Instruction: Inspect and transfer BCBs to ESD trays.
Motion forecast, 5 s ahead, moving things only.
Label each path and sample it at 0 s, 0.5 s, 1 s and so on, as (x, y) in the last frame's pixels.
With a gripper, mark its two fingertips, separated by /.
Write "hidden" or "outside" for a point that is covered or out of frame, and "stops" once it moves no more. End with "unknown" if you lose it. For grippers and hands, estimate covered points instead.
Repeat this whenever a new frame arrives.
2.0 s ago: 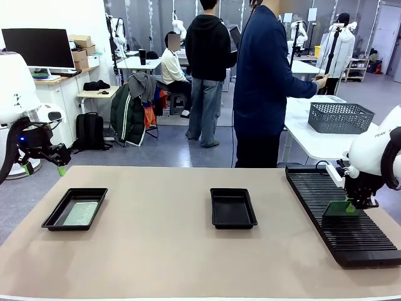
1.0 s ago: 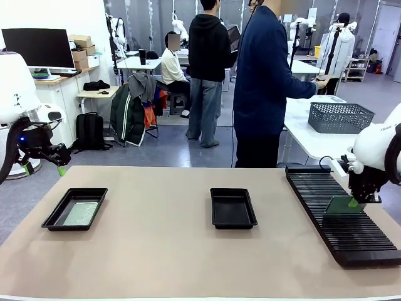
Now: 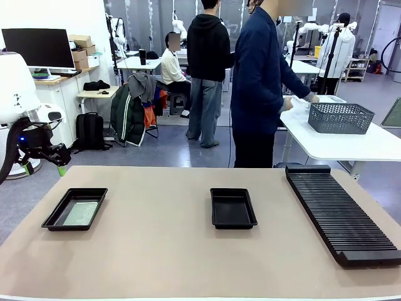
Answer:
green circuit board: (400, 113) (400, 108) (398, 108) (380, 111) (330, 132) (286, 153) (248, 174) (238, 187) (233, 196) (228, 203) (227, 206)
robot's right gripper: outside outside outside (388, 111)/(388, 111) (332, 133)/(331, 133) (277, 160)/(277, 159) (247, 177)/(247, 177) (237, 188)/(236, 187) (232, 196)/(232, 195) (229, 205)/(229, 205) (228, 207)/(228, 207)

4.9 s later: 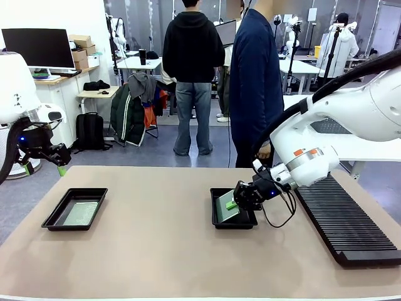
green circuit board: (227, 206) (227, 206) (227, 206) (230, 208) (235, 210) (234, 213) stops
robot's right gripper: (228, 207)/(228, 207) (228, 207)/(228, 207) (229, 208)/(227, 206) (236, 210)/(228, 202) (251, 206)/(234, 194) (267, 199)/(244, 188) (274, 190)/(248, 182) stops

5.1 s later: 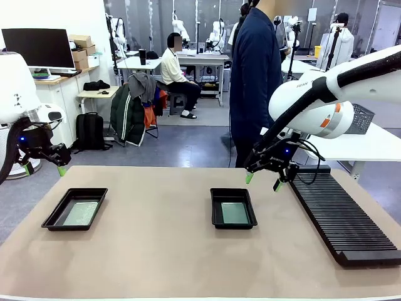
robot's left gripper: (61, 175)/(32, 173) (82, 168)/(53, 166) (140, 166)/(111, 165) (192, 177)/(163, 176) (220, 191)/(192, 189) (227, 203)/(201, 201) (228, 204)/(202, 202) (225, 205)/(200, 203) (223, 207)/(201, 206) (221, 209)/(203, 208) (218, 208)/(207, 208)
robot's right gripper: (274, 189)/(248, 182) (285, 187)/(260, 176) (312, 192)/(290, 176) (327, 200)/(307, 183) stops

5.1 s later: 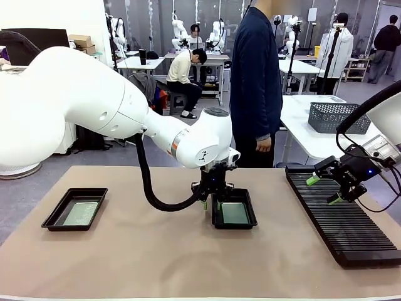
green circuit board: (234, 213) (234, 213) (233, 213) (234, 214) (233, 211) (232, 209) (225, 203) (204, 196) (174, 199) (149, 204) (136, 212)
black plastic tray: (232, 209) (232, 209) (232, 209) (234, 209) (232, 207) (231, 204) (222, 198) (200, 191) (169, 194) (144, 199) (131, 206)
robot's left gripper: (218, 208)/(208, 207) (214, 208)/(211, 208) (213, 208)/(212, 208) (215, 209)/(214, 209) (215, 209)/(215, 209) (214, 202)/(213, 203) (206, 196)/(205, 196) (184, 189)/(184, 189) (150, 190)/(149, 190) (126, 197)/(125, 197) (115, 204)/(114, 204)

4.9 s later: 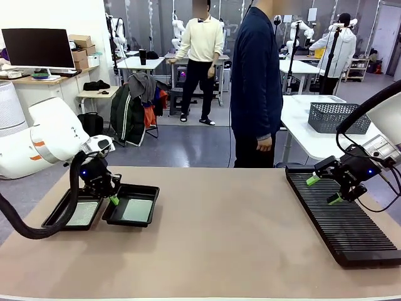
green circuit board: (137, 211) (131, 215) stops
black plastic tray: (132, 205) (127, 209) (126, 212) stops
robot's left gripper: (116, 203)/(116, 203) (110, 207)/(109, 207) (109, 209)/(108, 209) (109, 211)/(108, 211) (107, 211)/(105, 211) (112, 209)/(103, 209) (116, 203)/(100, 203) (120, 180)/(92, 178) (117, 169)/(88, 167) stops

